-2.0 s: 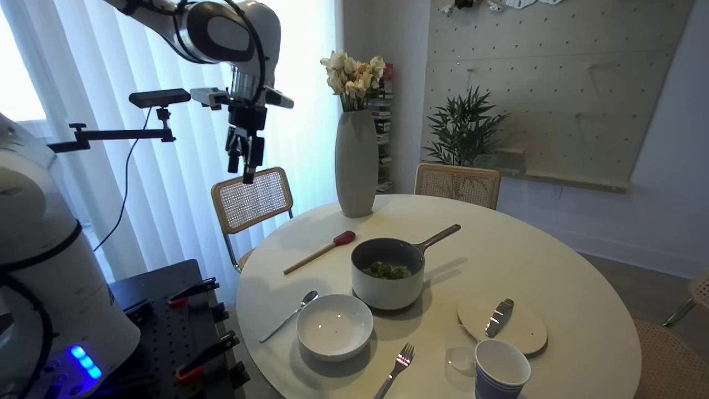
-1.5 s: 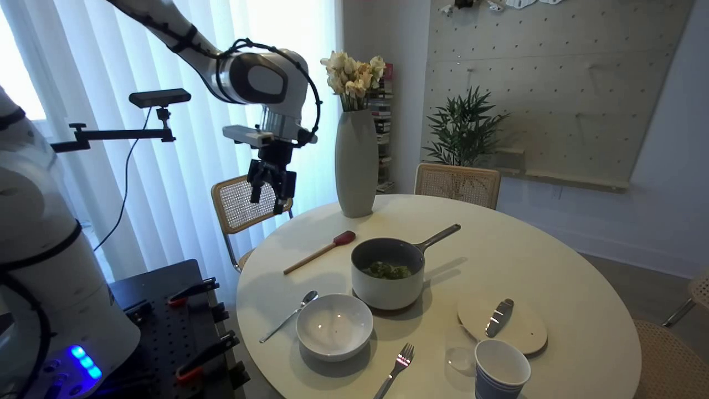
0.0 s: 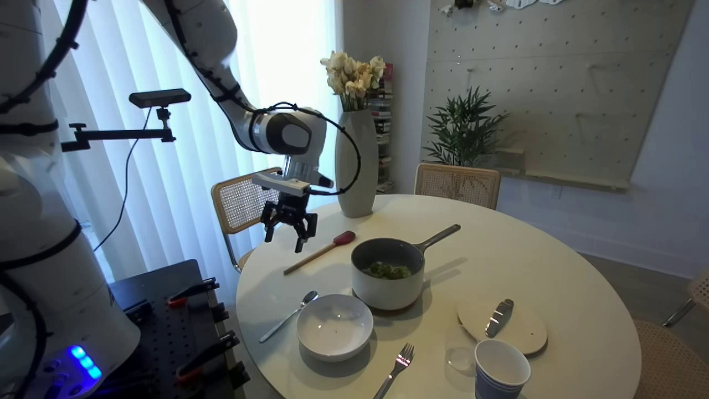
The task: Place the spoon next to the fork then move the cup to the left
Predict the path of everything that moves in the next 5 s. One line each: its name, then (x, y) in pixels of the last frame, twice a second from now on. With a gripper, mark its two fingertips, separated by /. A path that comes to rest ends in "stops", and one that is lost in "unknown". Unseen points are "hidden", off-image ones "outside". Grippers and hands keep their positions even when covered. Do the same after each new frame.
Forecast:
gripper: (298, 252)/(270, 242) (289, 262)/(266, 252) (287, 270)/(273, 257) (286, 285)/(274, 271) (292, 294)/(277, 280) (296, 300)/(279, 287) (296, 310)/(280, 297) (300, 314)/(283, 302) stops

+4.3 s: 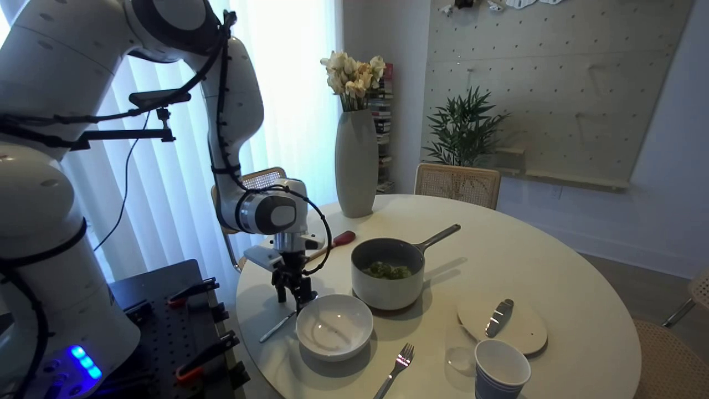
metal spoon: (290, 316) (290, 316) (289, 314) (288, 310) (291, 305) (298, 297) (304, 290) (304, 282) (303, 275) (308, 273) (320, 279)
gripper: (301, 314)/(283, 303) (300, 316)/(283, 304) (298, 316)/(288, 308) (296, 314)/(295, 313) (297, 311)/(297, 311) (306, 304)/(306, 304) (311, 297)/(311, 297) (316, 287)/(316, 287) (313, 279)/(313, 279) (311, 282)/(311, 282) (323, 292)/(323, 292)

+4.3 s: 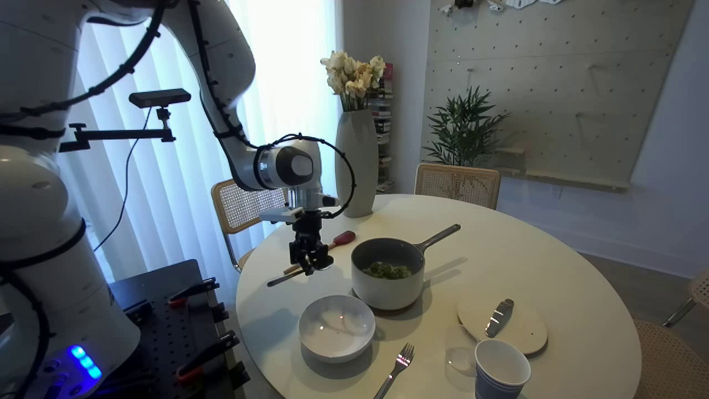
metal spoon: (302, 270) (314, 276) (326, 283) (338, 289) (356, 302) (380, 315) (388, 326) (389, 333) (388, 346) (392, 366) (407, 384)
gripper: (310, 279)/(310, 279) (318, 287)/(318, 287) (331, 294)/(331, 294) (350, 295)/(350, 295) (369, 307)/(369, 307) (396, 321)/(396, 321) (399, 330)/(399, 330) (395, 339)/(395, 339) (391, 354)/(391, 354) (396, 374)/(396, 374) (410, 391)/(410, 391)

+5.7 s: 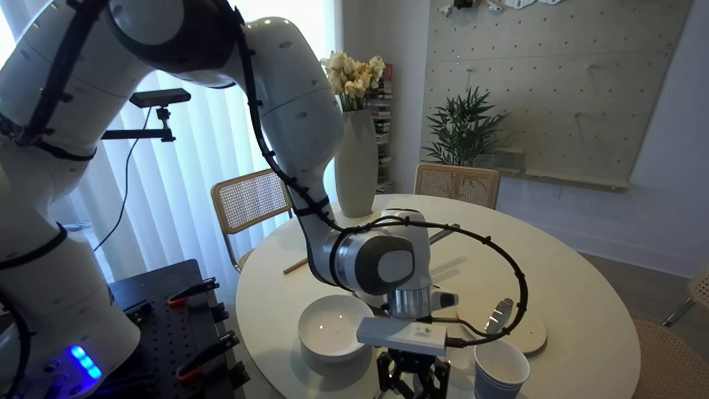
metal spoon: hidden (413, 388) (404, 381) (402, 375) (401, 369) (401, 369) (395, 369) stops
gripper: outside (414, 396)/(414, 396) (409, 390)/(409, 390) (408, 373)/(408, 373) (410, 371)/(410, 371) (409, 373)/(409, 373) (404, 373)/(404, 373) stops

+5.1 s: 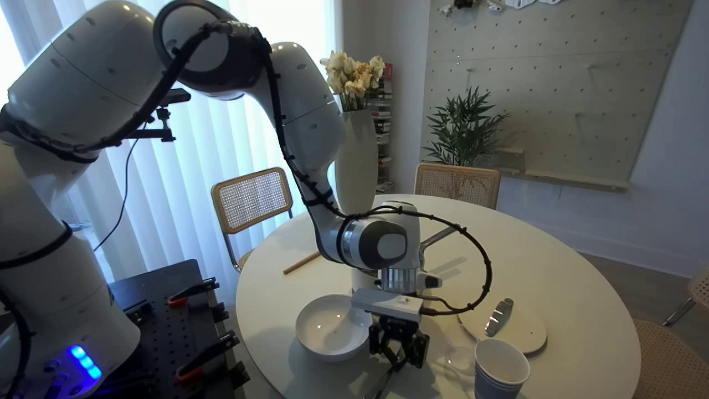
metal spoon: (392, 370) (392, 370) (395, 371) (408, 375) (412, 383) (415, 383) stops
gripper: (399, 375)/(399, 375) (399, 375)/(399, 375) (400, 378)/(400, 378) (412, 382)/(412, 382) (415, 392)/(415, 392) (429, 394)/(410, 388) (446, 390)/(404, 377) (451, 384)/(409, 372) (461, 368)/(418, 356) (464, 348)/(421, 336) (474, 337)/(431, 323)

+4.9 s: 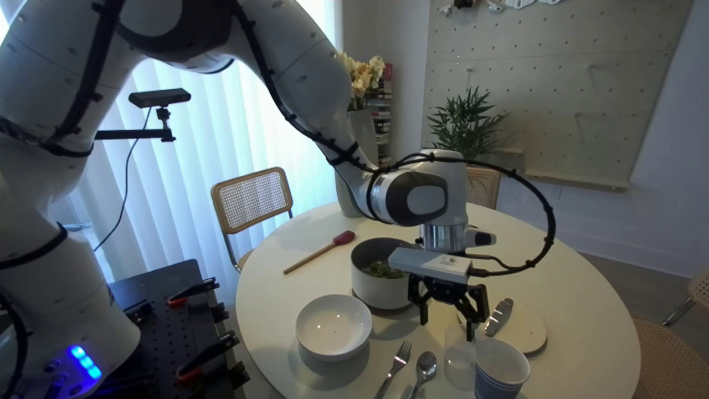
gripper: (470, 338)/(427, 324) (483, 347)/(438, 329) (486, 354)/(441, 334) (494, 351)/(449, 333) (507, 353)/(461, 335) (512, 352)/(466, 335) (507, 356)/(461, 336) (511, 352)/(464, 331) (536, 357)/(483, 334) (563, 382)/(503, 345) outside/(496, 361)

